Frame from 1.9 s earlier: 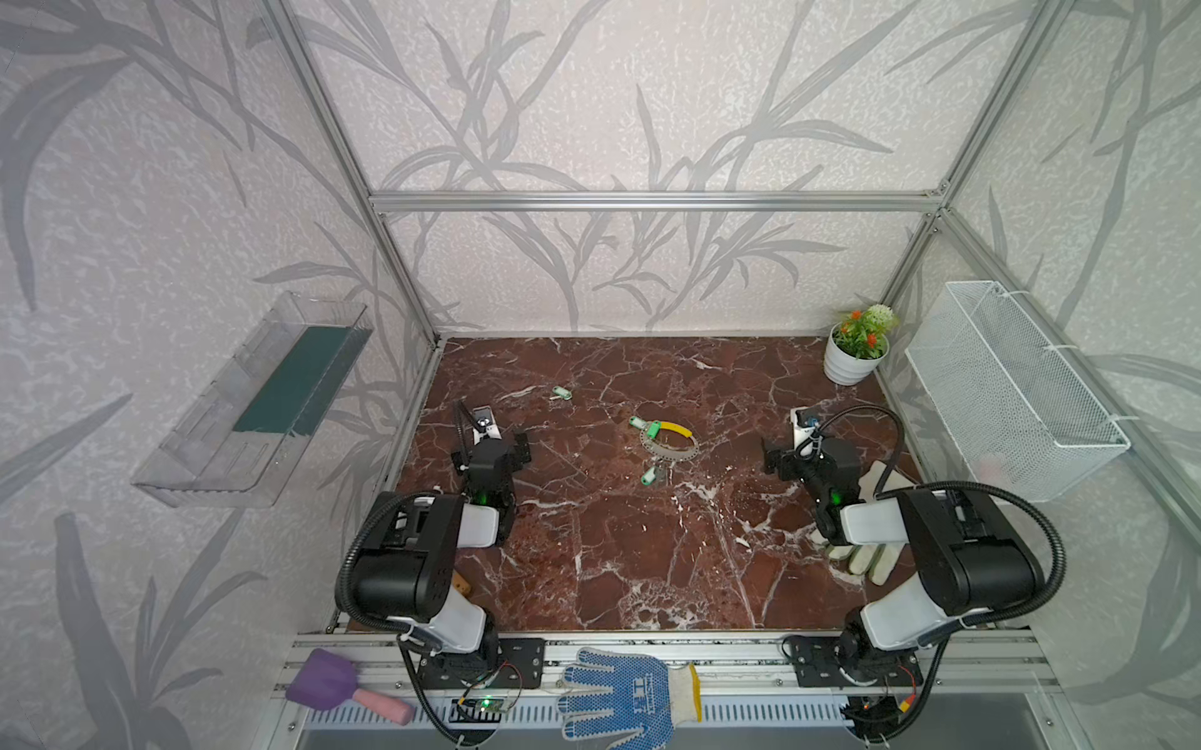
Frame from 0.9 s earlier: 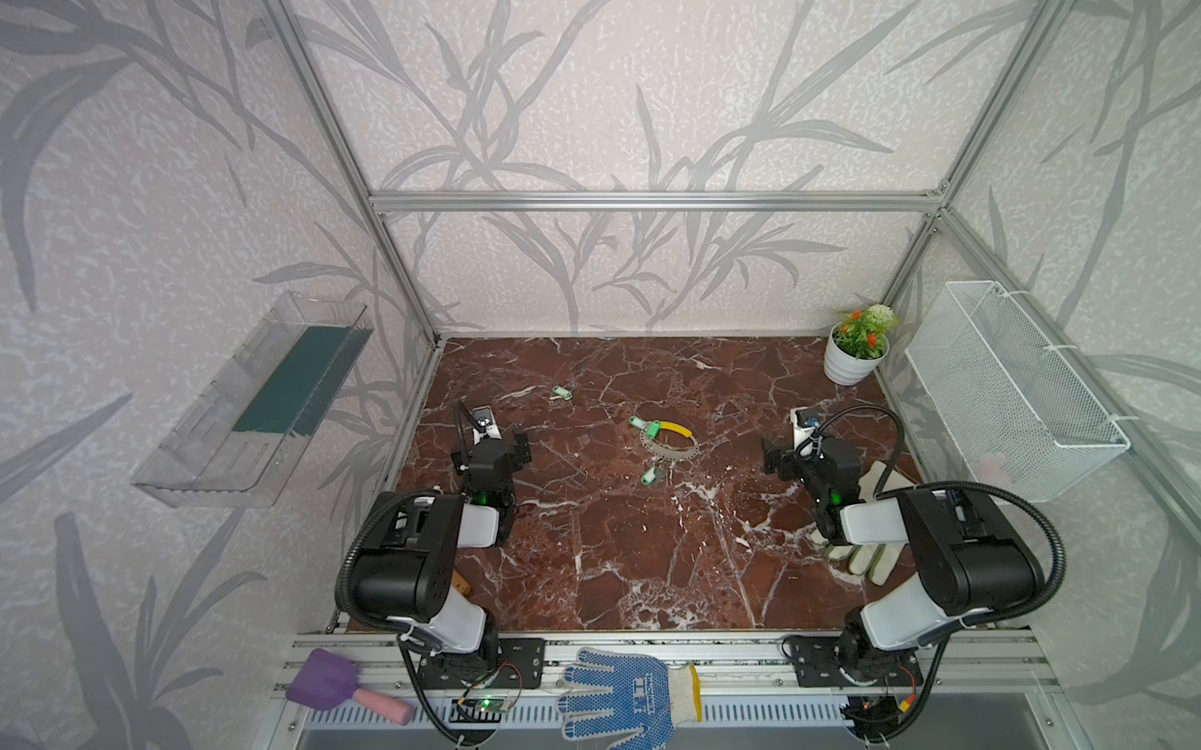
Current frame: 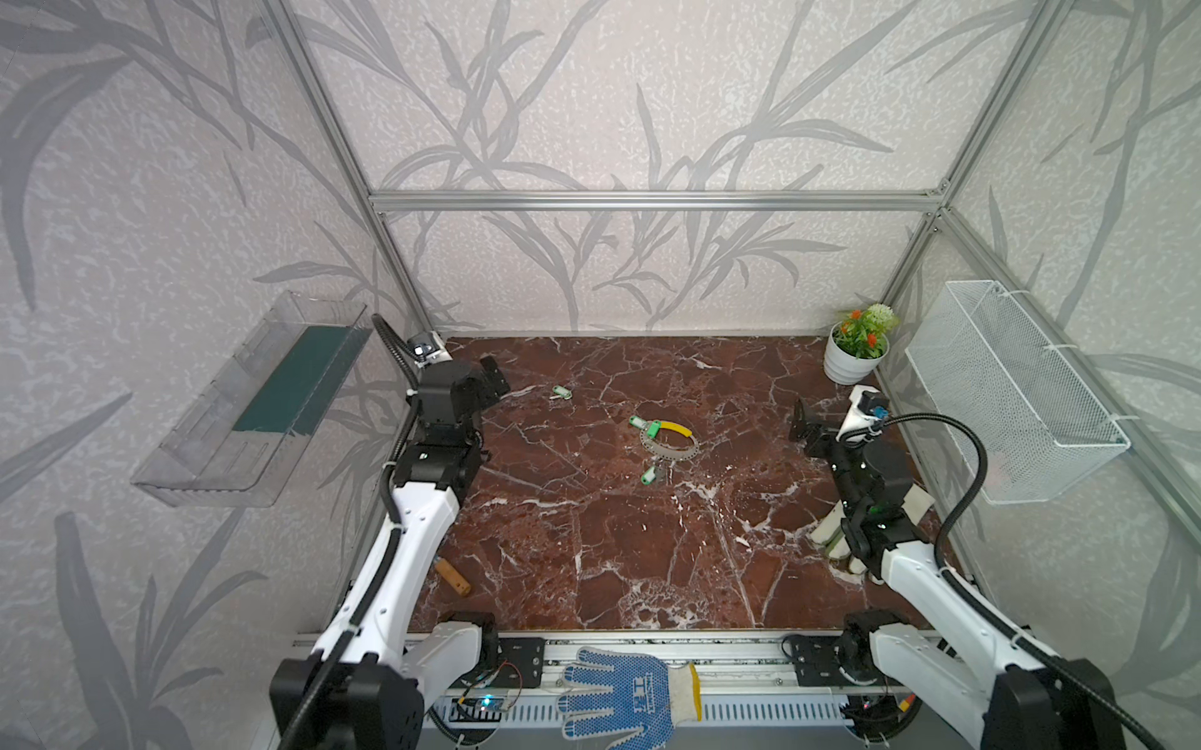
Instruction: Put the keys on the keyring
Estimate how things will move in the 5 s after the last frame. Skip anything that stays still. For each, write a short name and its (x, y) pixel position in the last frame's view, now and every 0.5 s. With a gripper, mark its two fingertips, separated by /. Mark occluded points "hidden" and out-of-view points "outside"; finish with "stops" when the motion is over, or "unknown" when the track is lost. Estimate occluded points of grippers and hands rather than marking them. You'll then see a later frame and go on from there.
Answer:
keyring with yellow grip and green tags: (664, 444) (664, 444) (664, 444) (664, 444) (664, 444) (664, 444) (664, 444) (664, 443) (664, 445) (683, 460) (684, 468)
robot's left gripper: (434, 380)/(483, 357) (476, 426)/(519, 402) (541, 463)/(581, 450) (564, 456)/(606, 450) (560, 451)/(603, 447) (555, 453)/(598, 449) (555, 453)/(598, 449) (555, 453)/(598, 450) (555, 453)/(599, 450) (556, 452)/(600, 450) (578, 446)/(617, 448)
robot's right gripper: (797, 400)/(844, 405) (756, 410)/(792, 413) (700, 455)/(741, 447) (692, 463)/(733, 457) (688, 472)/(711, 466) (675, 471)/(689, 468) (676, 466)/(688, 464) (676, 463)/(687, 461) (681, 457)/(681, 457) (689, 438)/(689, 438) (684, 450)/(684, 450)

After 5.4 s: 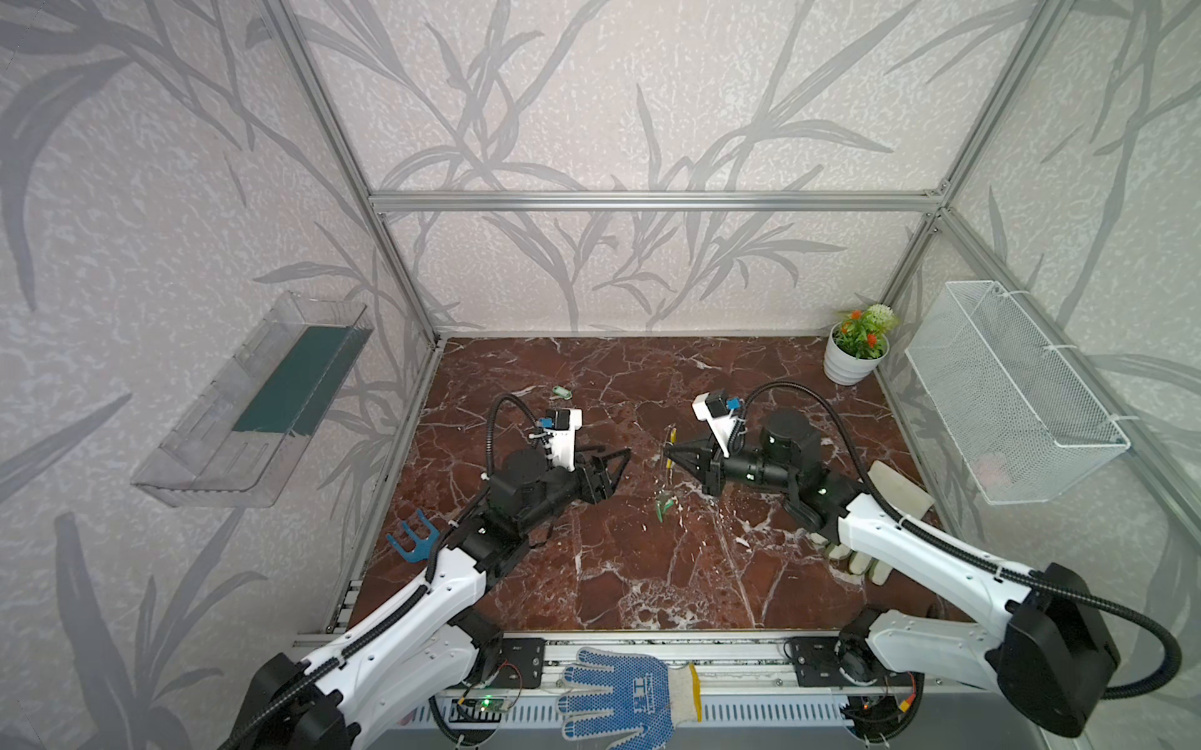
keyring with yellow grip and green tags: (668, 467) (662, 464) (655, 465) (658, 469) (656, 473) (657, 465) (661, 458) (658, 457) (645, 460) stops
robot's left gripper: (607, 447)/(630, 452) (641, 443)/(653, 450) (648, 445)/(655, 450) (656, 447)/(662, 452) (661, 446)/(661, 446) (659, 444)/(659, 444) (661, 444)/(665, 447) (663, 447)/(663, 447) (651, 443)/(651, 443) (640, 443)/(640, 443) (640, 442)/(640, 442)
robot's right gripper: (665, 451)/(665, 451) (660, 454)/(660, 454) (657, 457)/(657, 457) (656, 459)/(656, 459) (660, 457)/(660, 456) (666, 451)/(666, 451) (666, 451)/(666, 451) (668, 452)/(667, 449) (693, 440)/(695, 433) (689, 441)/(693, 434) (683, 448)/(687, 441)

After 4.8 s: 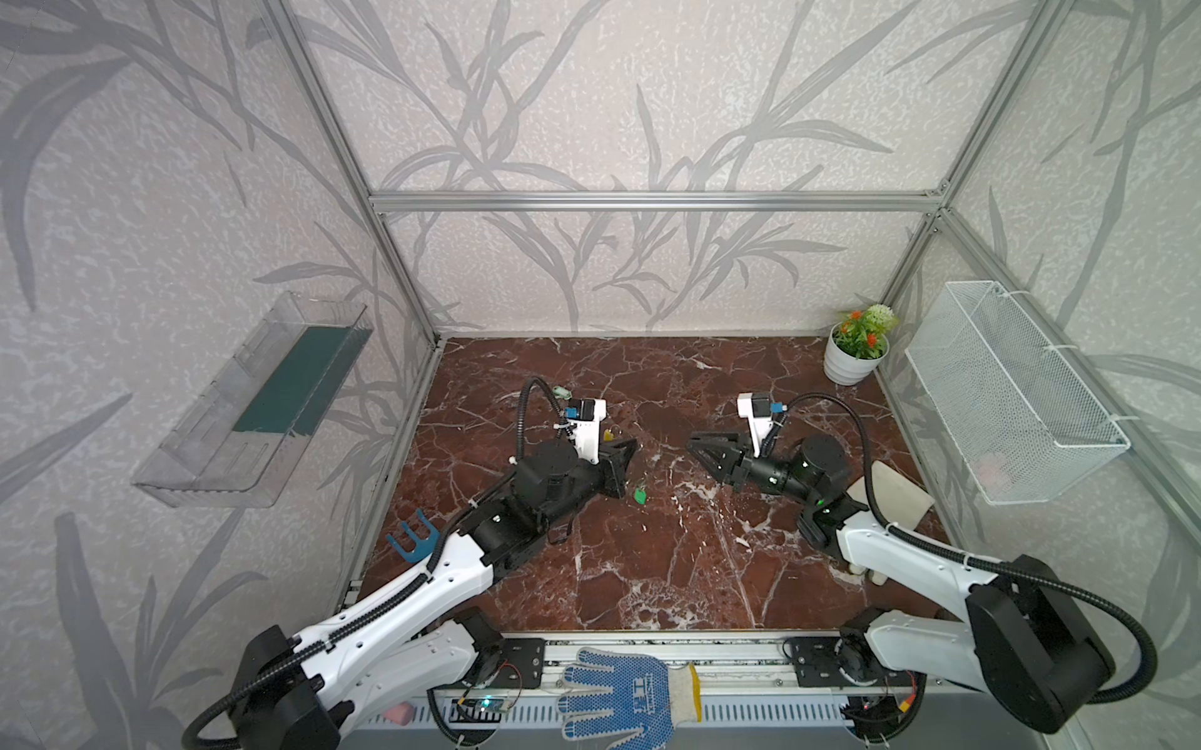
keyring with yellow grip and green tags: (623, 457) (649, 469) (656, 480) (657, 476) (662, 474) (668, 473) (669, 481) (666, 478) stops
robot's left gripper: (636, 441)/(636, 441) (653, 449)/(653, 449) (666, 461)/(666, 461) (668, 464)/(668, 464) (667, 463)/(667, 463) (655, 452)/(664, 458) (656, 450)/(663, 454) (666, 446)/(671, 449) (671, 450)/(674, 452) stops
robot's right gripper: (687, 444)/(691, 436) (679, 453)/(685, 445) (673, 462)/(676, 453) (670, 465)/(672, 459) (668, 465)/(668, 465) (670, 460)/(670, 460) stops

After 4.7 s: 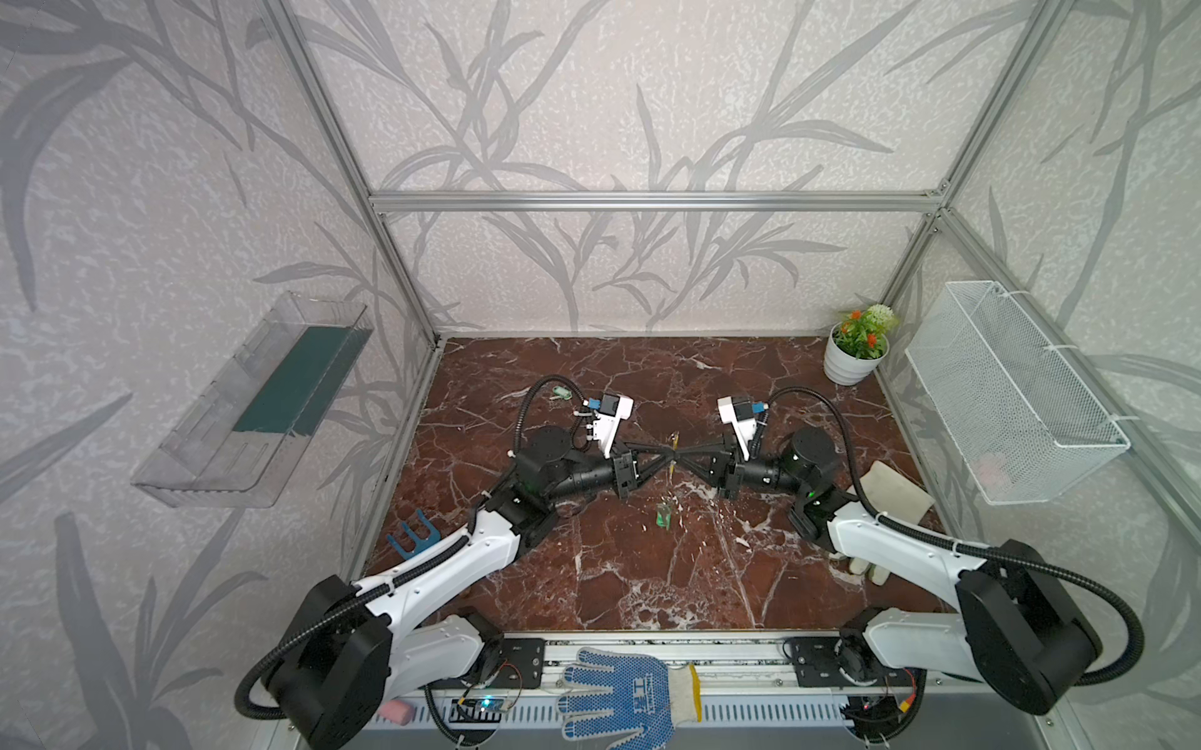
keyring with yellow grip and green tags: (670, 469) (670, 471) (664, 472) (661, 472) (638, 459) (595, 417) (555, 366) (554, 339) (552, 360) (557, 380) (564, 401)
robot's left gripper: (672, 454)/(673, 455) (672, 456)/(672, 456) (663, 458)/(663, 458) (660, 458)/(660, 458) (641, 444)/(641, 444) (591, 392)/(591, 392) (542, 341)/(542, 341) (538, 315)/(538, 315) (539, 340)/(539, 340) (548, 375)/(548, 375) (556, 414)/(556, 414)
robot's right gripper: (675, 454)/(675, 454) (676, 455)/(676, 455) (680, 453)/(682, 444) (685, 447)/(688, 438) (685, 452)/(698, 427) (681, 456)/(698, 432) (665, 472)/(688, 448) (653, 482)/(677, 457) stops

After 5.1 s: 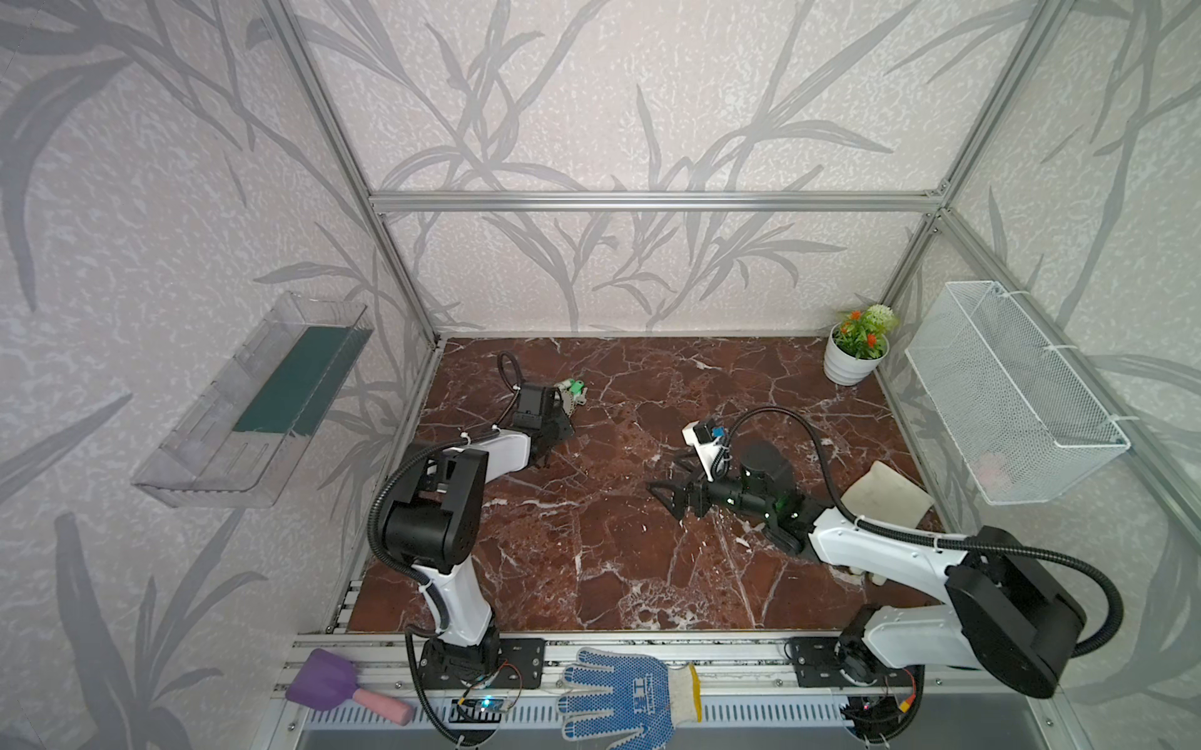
keyring with yellow grip and green tags: (565, 405) (589, 442) (634, 482) (654, 470) (656, 465) (629, 469) (609, 475) (615, 486) (617, 493) (607, 483) (605, 481)
key with green tag: (567, 399) hidden hidden hidden (659, 489) (659, 489) (659, 489) (659, 489) (659, 489) (660, 489) (670, 490)
robot's left gripper: (559, 423)/(559, 423) (599, 463)/(599, 463) (650, 500)/(650, 500) (667, 481)/(667, 481) (633, 419)/(633, 419) (610, 432)/(610, 432) (624, 468)/(624, 468) (627, 469)/(627, 470) (614, 466)/(614, 466) stops
robot's right gripper: (647, 486)/(670, 460) (655, 474)/(682, 447) (711, 444)/(751, 435) (725, 445)/(764, 443) (712, 451)/(750, 447) (681, 459)/(714, 451) (673, 465)/(701, 458) (674, 489)/(690, 487) (664, 489)/(675, 490) (665, 495)/(667, 495) (669, 476)/(669, 476)

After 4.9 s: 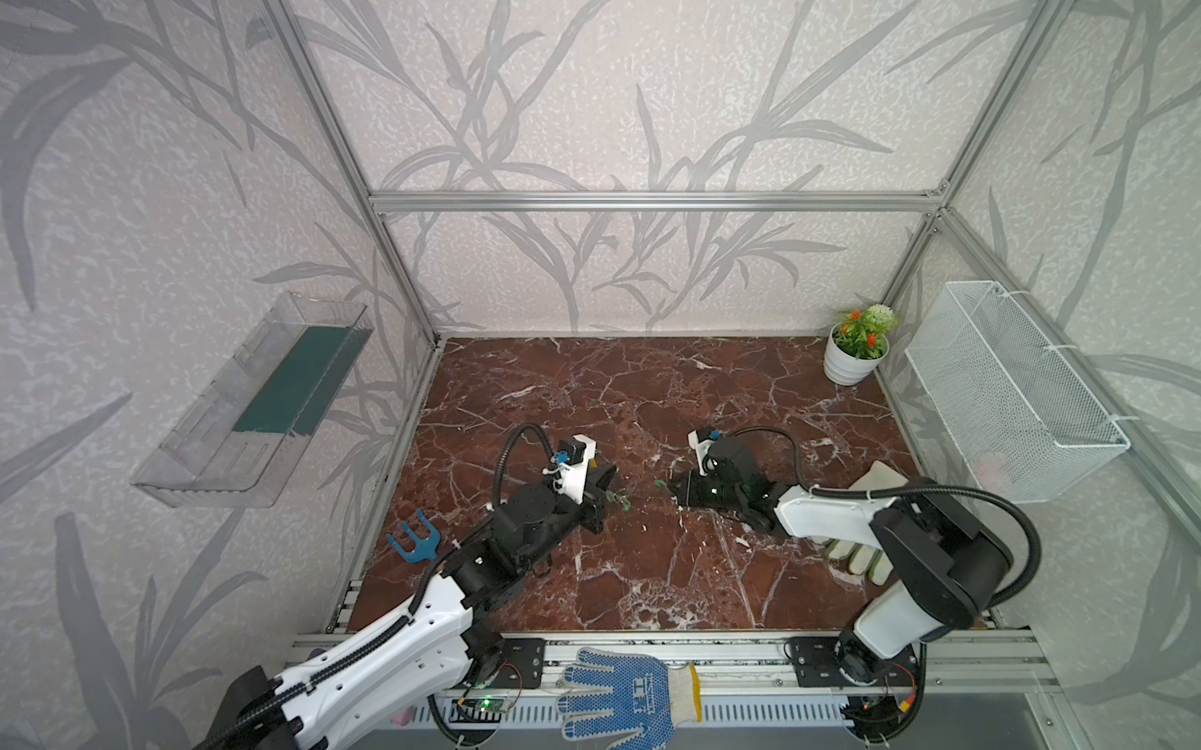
key with green tag: (666, 486) (683, 506) (700, 527) (688, 535) (672, 546) stops
robot's right gripper: (668, 485)/(668, 485) (694, 478)/(694, 478) (701, 523)/(701, 523) (689, 539)/(689, 539) (680, 537)/(680, 537) (675, 534)/(680, 529) (685, 524)/(697, 516) (686, 535)/(696, 526) (677, 535)/(685, 529) stops

